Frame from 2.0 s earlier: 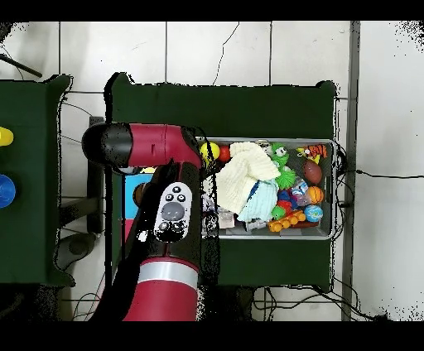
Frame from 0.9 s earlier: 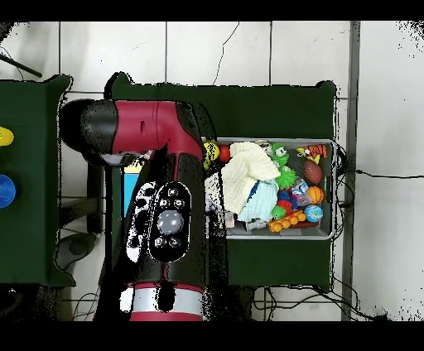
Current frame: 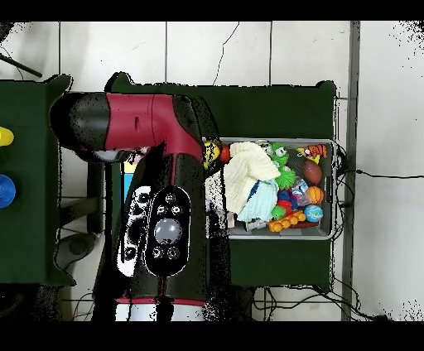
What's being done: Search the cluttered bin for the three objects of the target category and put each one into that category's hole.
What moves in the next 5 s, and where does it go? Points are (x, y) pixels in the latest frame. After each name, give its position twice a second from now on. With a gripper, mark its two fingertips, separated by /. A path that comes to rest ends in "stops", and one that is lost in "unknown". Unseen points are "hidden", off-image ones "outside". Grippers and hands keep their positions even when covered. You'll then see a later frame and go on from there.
gripper: (142, 141)/(142, 141) (143, 140)/(143, 140) (152, 142)/(152, 142) (163, 143)/(163, 143) (161, 150)/(161, 150) (154, 156)/(154, 156) (156, 158)/(156, 158) (161, 156)/(161, 156) (158, 152)/(158, 152) (152, 148)/(152, 148) (150, 147)/(150, 147)

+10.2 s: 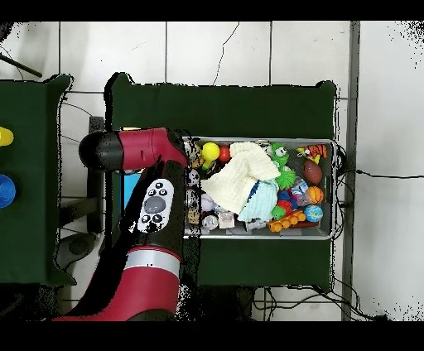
gripper: (148, 146)/(155, 148) (148, 148)/(154, 150) (145, 149)/(152, 151) (143, 148)/(151, 151) (142, 147)/(153, 151) (145, 143)/(158, 148) (145, 144)/(159, 150) (159, 137)/(173, 144) (176, 134)/(189, 141) (166, 137)/(179, 144) (154, 135)/(167, 141)

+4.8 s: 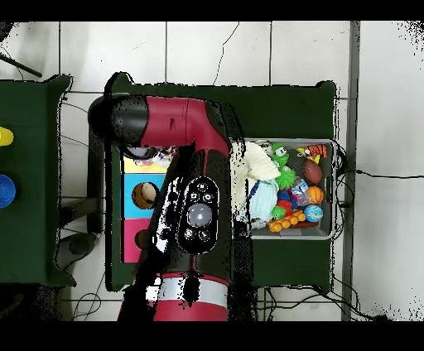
multicolored patterned cloth: (163, 154) (163, 154) (163, 154) (163, 154) (163, 154) (163, 154) (163, 154) (162, 154) (159, 153) (155, 152) (153, 151)
gripper: (157, 137)/(170, 143) (159, 134)/(171, 141) (166, 137)/(179, 146) (170, 135)/(182, 145) (177, 140)/(189, 149) (188, 145)/(199, 155) (193, 148)/(200, 160) (186, 156)/(191, 168) (180, 161)/(184, 173) (175, 153)/(180, 165) (171, 147)/(175, 160)

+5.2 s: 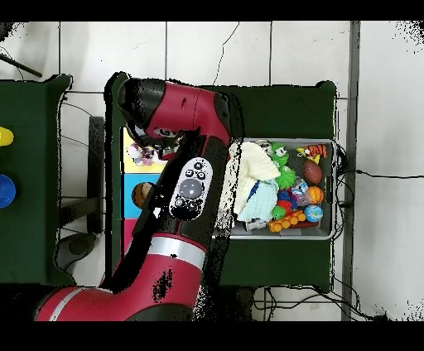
gripper: (171, 148)/(175, 160) (171, 148)/(175, 160) (172, 148)/(176, 160) (173, 146)/(177, 159) (173, 145)/(176, 157) (174, 150)/(174, 150) (175, 150)/(175, 150) (169, 155)/(169, 155) (158, 154)/(158, 154) (153, 150)/(153, 150) (154, 151)/(154, 151)

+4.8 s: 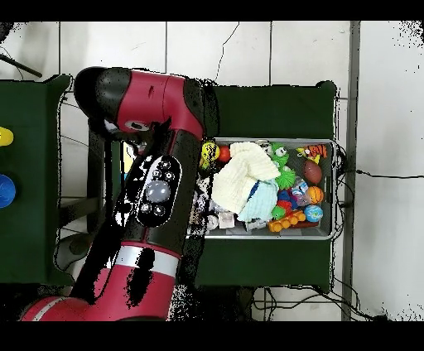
gripper: (154, 151)/(154, 151) (152, 152)/(152, 152) (147, 151)/(147, 151) (146, 151)/(146, 151) (143, 149)/(143, 149) (141, 149)/(141, 149) (137, 149)/(137, 149) (136, 150)/(136, 150) (139, 150)/(139, 150) (141, 150)/(141, 150) (143, 149)/(143, 149)

